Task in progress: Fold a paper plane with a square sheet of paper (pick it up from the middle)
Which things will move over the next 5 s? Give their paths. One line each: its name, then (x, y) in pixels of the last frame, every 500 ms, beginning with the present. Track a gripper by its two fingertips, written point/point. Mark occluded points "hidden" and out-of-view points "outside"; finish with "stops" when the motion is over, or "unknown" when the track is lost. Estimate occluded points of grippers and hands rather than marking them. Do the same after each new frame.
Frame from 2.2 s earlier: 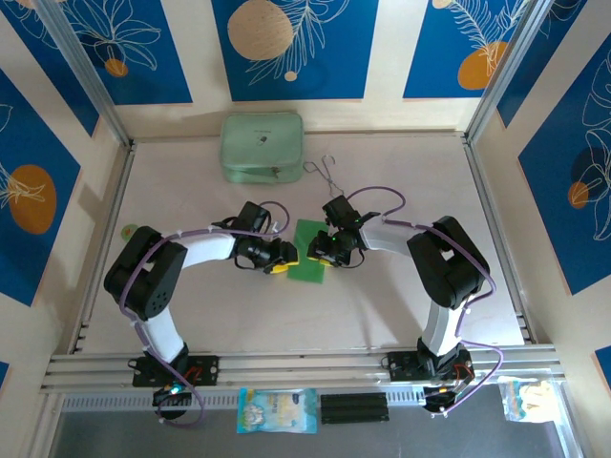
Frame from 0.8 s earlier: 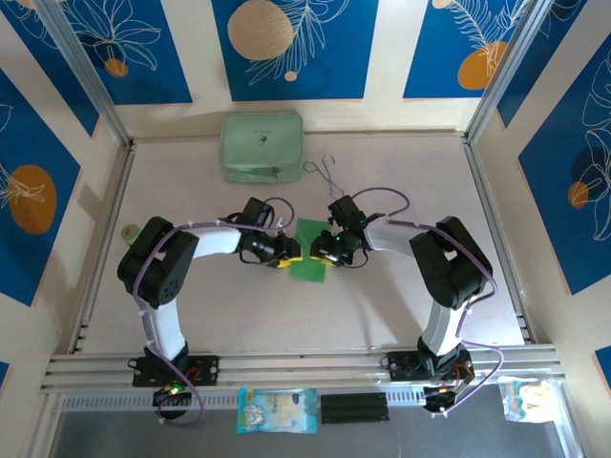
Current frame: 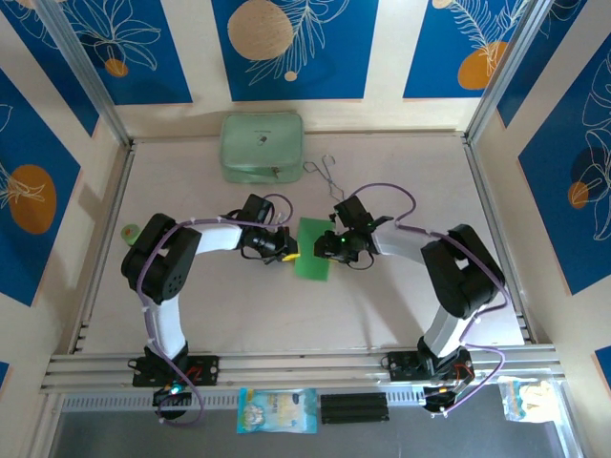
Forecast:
green paper sheet: (313, 249) (312, 242) (311, 240) (311, 240) (308, 246) (304, 252) (301, 258) stops
robot's left gripper: (298, 254)/(299, 254) (298, 246)/(299, 246) (299, 245)/(299, 245) (299, 246)/(299, 245) (295, 249)/(299, 246) (287, 243)/(294, 239) (298, 246)/(302, 244) stops
robot's right gripper: (319, 253)/(328, 255) (308, 258)/(329, 247) (300, 272)/(315, 251) (305, 264)/(313, 252) (307, 261)/(308, 259) (305, 275)/(305, 274) (305, 283)/(305, 283) (308, 278)/(308, 278) (313, 271)/(314, 271) stops

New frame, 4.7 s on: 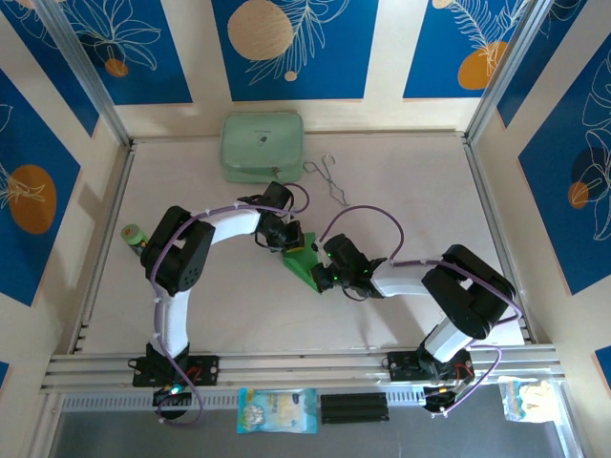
robot's left gripper: (300, 249)/(303, 248) (300, 249)/(303, 248) (298, 247)/(303, 246) (293, 249)/(297, 246) (299, 259)/(302, 257) (297, 267)/(299, 265) stops
robot's right gripper: (316, 271)/(316, 271) (315, 271)/(315, 271) (315, 270)/(315, 270) (314, 269)/(314, 269) (314, 269)/(314, 269) (313, 268)/(313, 268) (313, 268)/(313, 268) (309, 260)/(323, 256) (311, 271)/(314, 271) (303, 275)/(305, 275) (305, 280)/(306, 280)

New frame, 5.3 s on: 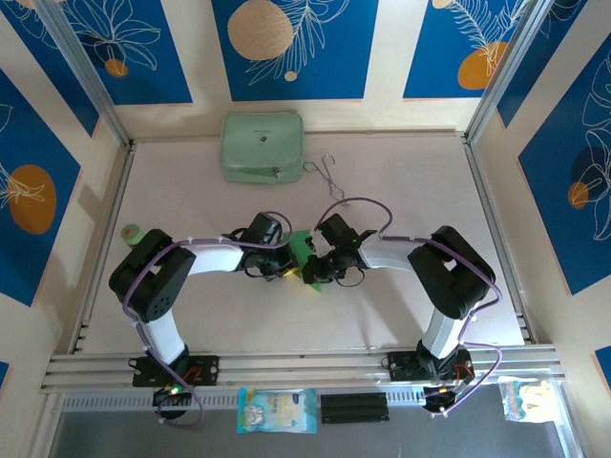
robot's right gripper: (305, 280)/(307, 280) (306, 282)/(307, 282) (313, 285)/(315, 285) (314, 286)/(316, 286) (325, 294)/(327, 294) (313, 280)/(314, 280) stops

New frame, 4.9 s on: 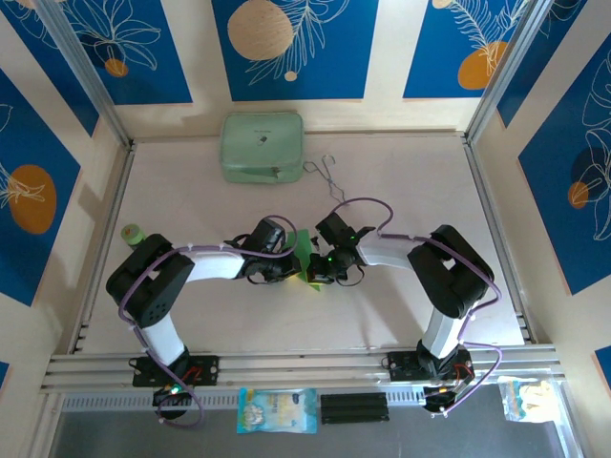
robot's left gripper: (297, 272)/(300, 271) (299, 269)/(301, 268) (294, 268)/(295, 268) (275, 260)/(276, 259) (273, 252)/(275, 252) (289, 268)/(290, 267) (288, 267)/(289, 267) (289, 267)/(289, 267) (288, 257)/(296, 252) (265, 256)/(274, 249) (275, 263)/(283, 257)
robot's right gripper: (312, 281)/(312, 281) (312, 282)/(312, 282) (311, 283)/(311, 283) (310, 283)/(310, 283) (309, 282)/(309, 282) (309, 281)/(310, 281) (304, 275)/(305, 275) (311, 286)/(312, 286) (318, 271)/(322, 272) (304, 262)/(309, 262) (309, 265)/(314, 266)

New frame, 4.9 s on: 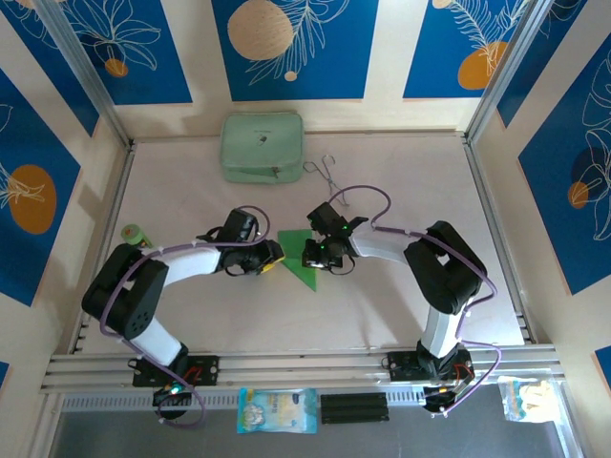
robot's left gripper: (273, 263)/(282, 257) (281, 259)/(287, 255) (284, 260)/(289, 257) (287, 255)/(288, 254) (288, 248)/(288, 248) (287, 250)/(288, 249) (287, 249)/(289, 246) (273, 248)/(278, 243) (278, 262)/(281, 260) (285, 257)/(288, 254) (286, 259)/(291, 255)
robot's right gripper: (308, 264)/(313, 264) (310, 265)/(315, 266) (310, 265)/(315, 266) (309, 252)/(318, 252) (304, 267)/(315, 260) (304, 266)/(313, 260) (306, 265)/(310, 262) stops

